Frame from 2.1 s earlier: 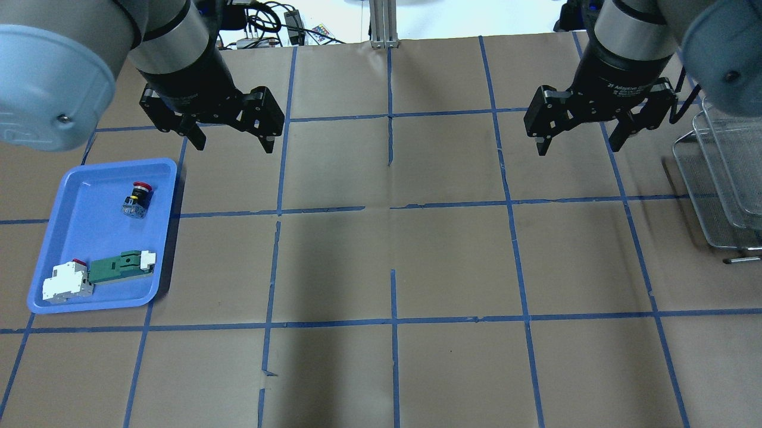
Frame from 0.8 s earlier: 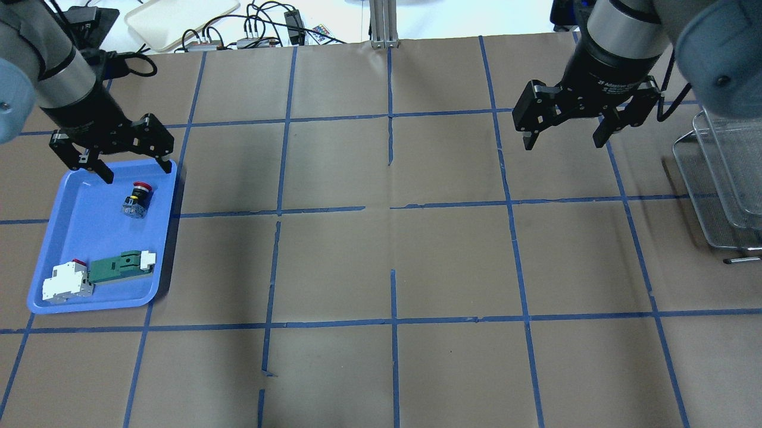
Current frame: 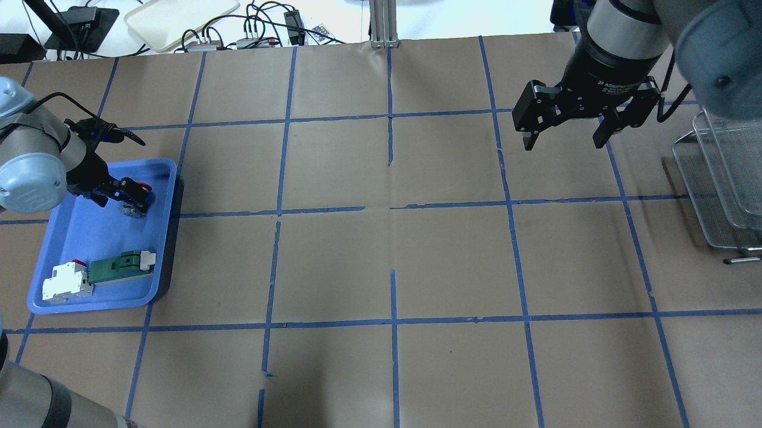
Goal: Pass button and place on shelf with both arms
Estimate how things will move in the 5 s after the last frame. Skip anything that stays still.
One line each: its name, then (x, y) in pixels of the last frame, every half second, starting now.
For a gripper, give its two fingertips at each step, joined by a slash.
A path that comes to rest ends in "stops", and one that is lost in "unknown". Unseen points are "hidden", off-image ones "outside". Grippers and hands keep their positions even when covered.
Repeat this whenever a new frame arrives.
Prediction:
red-capped push button: (137, 199) (138, 194) (139, 189) (158, 179) (239, 149) (320, 120) (392, 104) (443, 97) (468, 91) (481, 91) (490, 92)
robot's left gripper: (105, 203)/(143, 208) (113, 205)/(146, 212) (125, 211)/(141, 214) (129, 186)/(140, 192) (198, 139)/(204, 151) (299, 110)/(300, 125) (371, 104)/(369, 121) (428, 95)/(425, 115) (445, 90)/(443, 110) (456, 89)/(453, 109) (468, 94)/(465, 114)
robot's right gripper: (530, 145)/(595, 143) (530, 147)/(594, 144) (529, 150)/(594, 148) (530, 148)/(595, 146) (549, 143)/(615, 141) (560, 144)/(623, 130) (563, 153)/(605, 117) (556, 153)/(573, 108) (547, 147)/(555, 98) (524, 137)/(533, 80) (504, 132)/(512, 72)

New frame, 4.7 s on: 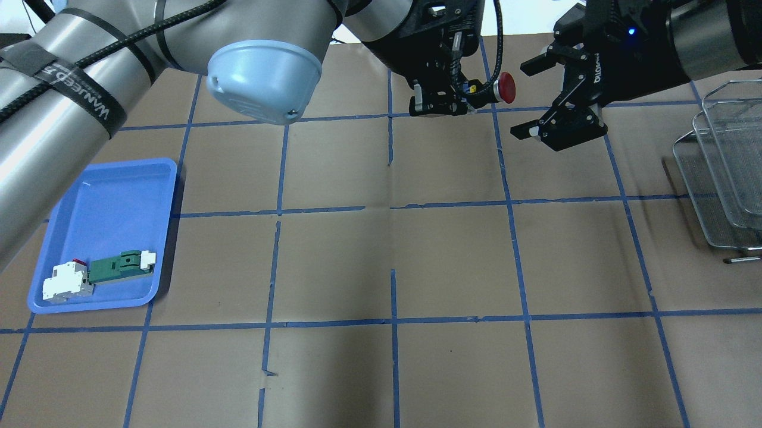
red-capped push button: (488, 92) (491, 92) (494, 92) (498, 93) (498, 96) (499, 98) (514, 101) (586, 117) (674, 131) (729, 139) hidden
robot's left gripper: (463, 92)/(460, 112) (469, 95)/(466, 115) (471, 93)/(468, 114) (473, 92)/(469, 113) (473, 89)/(470, 111) (468, 62)/(466, 117) (383, 75)/(391, 129) (266, 79)/(289, 125) (191, 83)/(236, 118) (156, 98)/(217, 117) (150, 118)/(216, 128)
robot's right gripper: (514, 132)/(523, 74) (502, 132)/(510, 72) (500, 131)/(509, 73) (498, 121)/(503, 83) (498, 115)/(502, 84) (498, 113)/(502, 85) (507, 115)/(511, 88) (585, 127)/(589, 103) (665, 143)/(667, 120) outside outside

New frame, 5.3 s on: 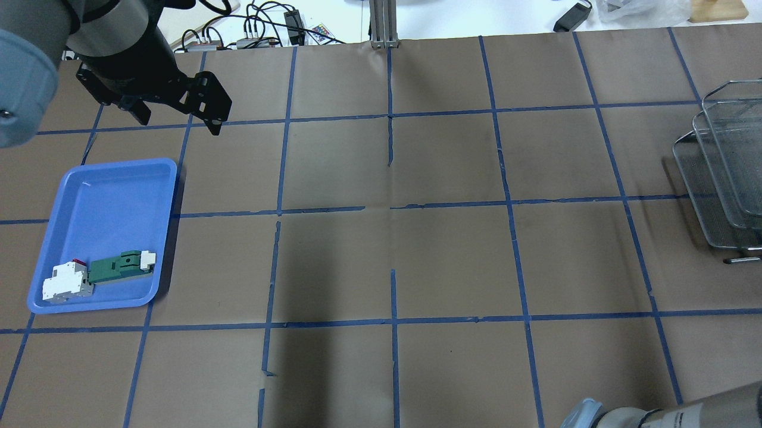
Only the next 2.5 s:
robot's right gripper: outside outside outside (704, 135)/(734, 100) (564, 129)/(617, 103) (547, 141)/(615, 131)

